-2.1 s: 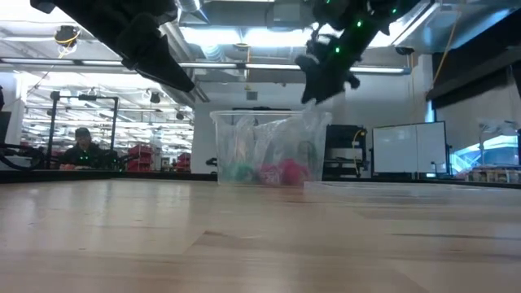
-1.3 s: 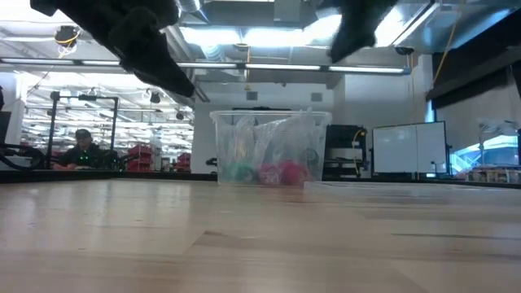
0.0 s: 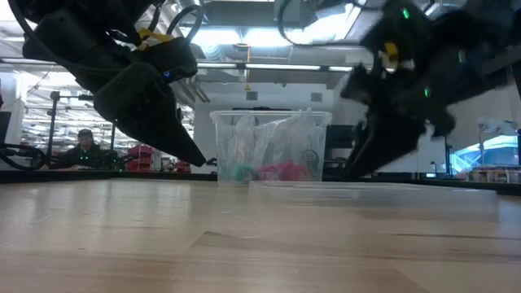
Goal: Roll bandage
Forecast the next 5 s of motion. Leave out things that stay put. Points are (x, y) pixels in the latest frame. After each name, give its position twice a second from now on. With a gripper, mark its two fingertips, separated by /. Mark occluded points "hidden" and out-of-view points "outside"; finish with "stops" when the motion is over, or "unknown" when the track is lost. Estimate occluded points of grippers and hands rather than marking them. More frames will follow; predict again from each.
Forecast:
clear lid with black handle: (366, 198) (366, 198) (366, 198) (366, 198) (360, 197) (352, 170) (342, 131) (312, 105) (294, 58) (289, 27) (285, 2)
robot's left gripper: (203, 163)/(203, 165) (219, 156)/(223, 154) (225, 192)/(231, 194) (227, 195)/(233, 198) (225, 204)/(231, 208) (228, 207)/(234, 212) (233, 202)/(239, 206) (208, 151)/(208, 151) (187, 44)/(186, 35) (194, 6)/outside outside
robot's right gripper: (349, 174)/(343, 174) (418, 132)/(414, 136) (463, 172)/(477, 187) (451, 173)/(469, 192) (429, 174)/(446, 194) (413, 155)/(421, 180) (392, 86)/(389, 123) (375, 76)/(374, 80) (344, 22)/(343, 24) outside outside

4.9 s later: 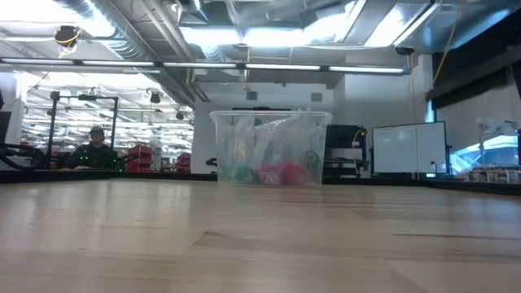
clear lid with black handle: (285, 2) hidden hidden hidden hidden (240, 6) (224, 28) (240, 56) (251, 74) (263, 91) (264, 104)
robot's left gripper: outside outside outside outside outside outside (214, 22)/(214, 22) (231, 49)/(231, 48) (245, 71)/(245, 71) (266, 91)/(266, 91) (275, 109)/(274, 108)
robot's right gripper: outside outside outside outside outside (347, 15)/(348, 16) (340, 75)/(343, 78) (346, 112)/(352, 115) (325, 127)/(331, 131) (320, 130)/(326, 134) (320, 130)/(326, 134)

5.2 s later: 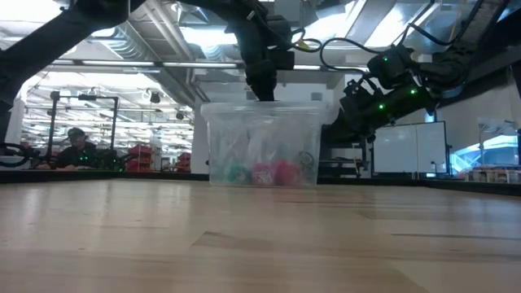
robot's left gripper: (271, 110)/(271, 109) (273, 114)/(273, 113) (271, 69)/(269, 69) (239, 24)/(238, 20) (202, 9)/(202, 8) (177, 43)/(177, 43) (159, 55)/(159, 55) (143, 56)/(143, 56) (140, 81)/(140, 81) (142, 75)/(142, 75) (142, 75)/(142, 75)
robot's right gripper: (320, 130)/(326, 134) (320, 130)/(326, 134) (322, 121)/(328, 125) (338, 65)/(341, 75) (349, 27)/(347, 31) (386, 51)/(386, 52) (397, 62)/(396, 64) (404, 64)/(403, 65) (403, 69)/(402, 71) stops

